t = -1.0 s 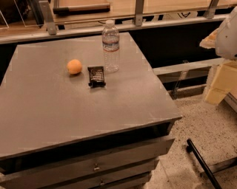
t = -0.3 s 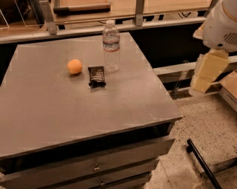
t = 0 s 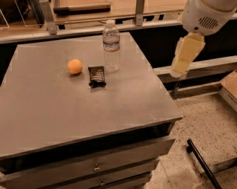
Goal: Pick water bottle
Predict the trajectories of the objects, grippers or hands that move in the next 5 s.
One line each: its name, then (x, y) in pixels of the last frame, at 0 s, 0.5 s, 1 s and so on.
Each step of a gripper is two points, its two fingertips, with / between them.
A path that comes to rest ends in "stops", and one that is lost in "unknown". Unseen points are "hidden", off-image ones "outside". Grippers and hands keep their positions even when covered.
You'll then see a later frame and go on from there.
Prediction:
clear plastic water bottle: (111, 47) (111, 47) (111, 47) (111, 47) (111, 47) (111, 47) (111, 47) (111, 47) (110, 47) (108, 42) (104, 29)
robot gripper: (175, 75)/(178, 20) (156, 63)/(162, 8) (149, 58)/(156, 6) (127, 51)/(136, 6) (111, 47)/(120, 9) (110, 48)/(116, 11) (110, 55)/(114, 23) (106, 54)/(111, 28) (104, 49)/(109, 32) (101, 44)/(106, 27) (97, 31)/(103, 13)

